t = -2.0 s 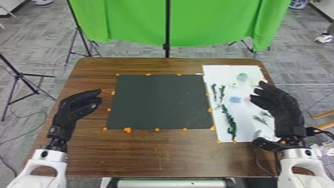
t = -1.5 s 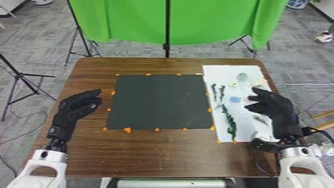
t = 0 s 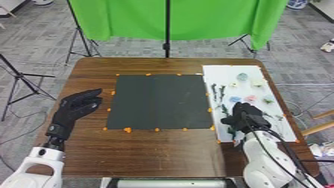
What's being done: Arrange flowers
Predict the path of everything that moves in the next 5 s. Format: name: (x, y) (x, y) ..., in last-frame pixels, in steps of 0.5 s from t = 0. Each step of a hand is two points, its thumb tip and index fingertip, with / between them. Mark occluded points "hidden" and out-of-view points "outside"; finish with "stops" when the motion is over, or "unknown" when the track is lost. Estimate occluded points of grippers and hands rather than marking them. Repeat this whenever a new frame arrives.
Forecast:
leafy green sprig: (230, 122) (229, 122) (228, 117) (214, 98) (159, 93) (137, 96) (131, 109) (133, 108) (132, 109) (130, 112) (129, 114)
left hand: (98, 105)/(102, 99) (98, 106)/(102, 99) (97, 106)/(101, 100) (92, 107)/(96, 101) (78, 109)/(81, 104) (85, 114)/(88, 110) (89, 117)/(92, 112) (91, 119)/(95, 114) stops
right hand: (221, 121)/(234, 108) (223, 123)/(230, 113) (226, 118)/(230, 110) (210, 98)/(216, 92) (157, 94)/(160, 86) (134, 98)/(138, 91) (128, 108)/(132, 101) (131, 108)/(136, 102) (131, 108)/(138, 102) (130, 106)/(139, 102) (139, 99)/(149, 94)

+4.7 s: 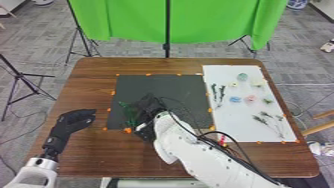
thin branched olive-green sprig: (270, 122) (270, 122) (270, 122) (270, 122) (270, 122) (270, 122) (270, 117) (253, 101) (193, 92) (160, 94) (150, 102)
left hand: (92, 121)/(95, 116) (90, 121)/(93, 116) (88, 121)/(91, 117) (86, 121)/(89, 117) (84, 121)/(88, 117) (84, 121)/(88, 117) (85, 121)/(88, 117) (84, 121)/(88, 117) (84, 121)/(87, 117) (86, 122)/(90, 118) (88, 122)/(91, 119)
right hand: (129, 105)/(140, 102) (145, 95)/(156, 89) (160, 85)/(172, 77) (193, 76)/(206, 68) (270, 88)/(287, 80) (271, 117)/(285, 109) (271, 121)/(280, 113) (257, 105)/(263, 100) (198, 95)/(204, 89) (165, 97)/(170, 91) (154, 105)/(160, 99)

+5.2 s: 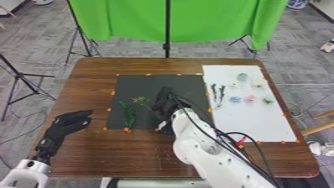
thin branched olive-green sprig: (147, 105) (149, 108) (151, 110) (152, 112) (150, 114) (149, 115) (148, 115) (149, 115) stops
right hand: (151, 108)/(157, 101) (153, 109)/(159, 103) (155, 111)/(161, 105) (156, 112)/(162, 106) (151, 109)/(158, 103) (146, 107)/(155, 101) (144, 105)/(154, 100) (146, 106)/(157, 101) (148, 107)/(159, 102) (149, 109)/(161, 104) (159, 95)/(170, 89)

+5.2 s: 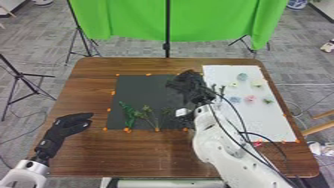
forked dark green sprig: (218, 95) (218, 95) (218, 95) (218, 95) (218, 95) hidden hidden (198, 92) (188, 102) (181, 110) (179, 112)
left hand: (89, 124)/(92, 121) (88, 124)/(91, 121) (81, 120)/(76, 109) (83, 121)/(81, 114) (84, 122)/(83, 115) (85, 123)/(84, 116) (85, 123)/(84, 116) (85, 123)/(84, 117) (86, 124)/(85, 117) stops
right hand: (166, 85)/(176, 78) (204, 70)/(219, 63) (210, 84)/(223, 75) (209, 91)/(221, 82) (209, 95)/(217, 86) (208, 95)/(213, 87) (202, 93)/(207, 86) (196, 92)/(200, 85) (183, 101)/(187, 94) (177, 109)/(182, 102) (175, 111)/(181, 103)

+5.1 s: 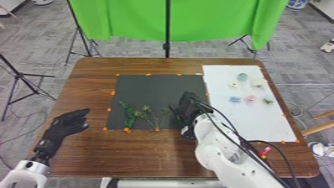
left hand: (88, 125)/(87, 119) (89, 125)/(87, 119) (89, 125)/(87, 119) (89, 125)/(87, 120) (89, 125)/(88, 120) (76, 117)/(77, 112) (79, 116)/(79, 111) (87, 118)/(85, 112) (90, 121)/(90, 112) (90, 123)/(90, 113) (85, 124)/(84, 114)
right hand: (174, 111)/(181, 103) (188, 92)/(197, 84) (205, 90)/(214, 81) (224, 98)/(232, 89) (231, 103)/(235, 96) (202, 76)/(206, 70) (145, 78)/(145, 71) (108, 89)/(106, 82) (110, 101)/(108, 94) (123, 101)/(124, 93) (156, 81)/(160, 71)

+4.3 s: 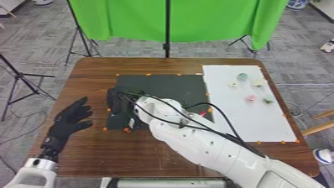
pink flower: (250, 99) (250, 99) (250, 99) (250, 99) (250, 99) (250, 99) hidden hidden hidden (127, 83) (126, 95)
left hand: (92, 123)/(92, 112) (87, 123)/(86, 113) (82, 124)/(80, 115) (77, 125)/(74, 116) (76, 123)/(76, 117) (78, 124)/(78, 119) (78, 124)/(78, 119) (81, 122)/(81, 117) (85, 120)/(85, 115) (89, 118)/(89, 112) (92, 119)/(89, 111)
right hand: (111, 109)/(109, 101) (143, 89)/(145, 79) (175, 69)/(182, 57) (207, 49)/(218, 36) (241, 87)/(252, 79) (245, 99)/(252, 91) (248, 96)/(253, 90) (219, 91)/(222, 86) (168, 85)/(169, 78) (127, 84)/(126, 76) (126, 96)/(126, 89)

